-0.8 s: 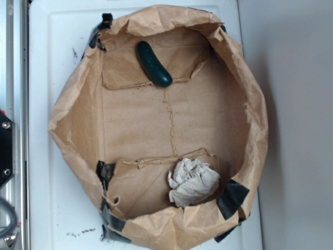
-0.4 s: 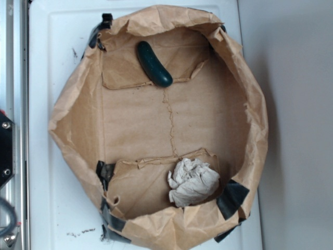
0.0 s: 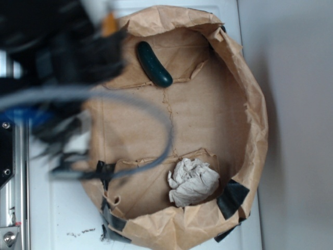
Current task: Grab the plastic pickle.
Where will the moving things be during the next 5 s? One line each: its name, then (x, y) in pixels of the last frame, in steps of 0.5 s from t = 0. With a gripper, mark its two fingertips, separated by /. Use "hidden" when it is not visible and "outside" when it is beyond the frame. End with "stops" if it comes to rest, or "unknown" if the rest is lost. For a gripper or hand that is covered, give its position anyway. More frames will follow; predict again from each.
robot gripper: (60, 89)/(104, 89) (151, 36)/(192, 38) (146, 49)/(184, 62) (141, 62)/(176, 85) (134, 62)/(167, 86) (140, 50)/(172, 75) (143, 47)/(174, 72) (150, 52)/(179, 76) (153, 56)/(181, 79) (156, 58)/(182, 80) (161, 62)/(177, 75)

